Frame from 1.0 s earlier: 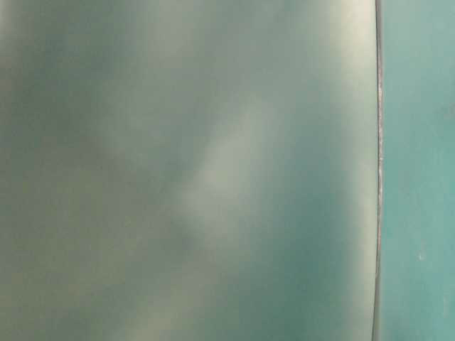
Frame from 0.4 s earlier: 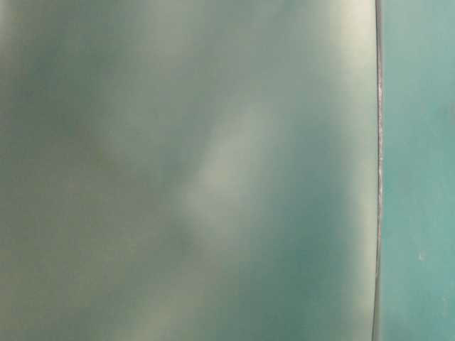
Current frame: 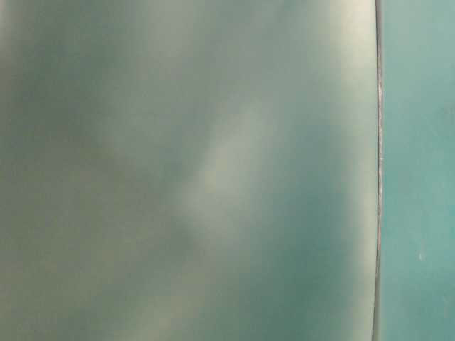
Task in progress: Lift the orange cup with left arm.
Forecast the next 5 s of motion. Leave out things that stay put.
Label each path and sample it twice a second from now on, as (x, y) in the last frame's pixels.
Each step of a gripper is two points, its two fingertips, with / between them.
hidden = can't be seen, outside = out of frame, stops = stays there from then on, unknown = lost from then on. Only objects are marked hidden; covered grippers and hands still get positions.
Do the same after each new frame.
left gripper: outside (353, 241)/(397, 290) (410, 181)/(454, 216) (454, 136)/(454, 170) outside outside outside outside outside outside outside

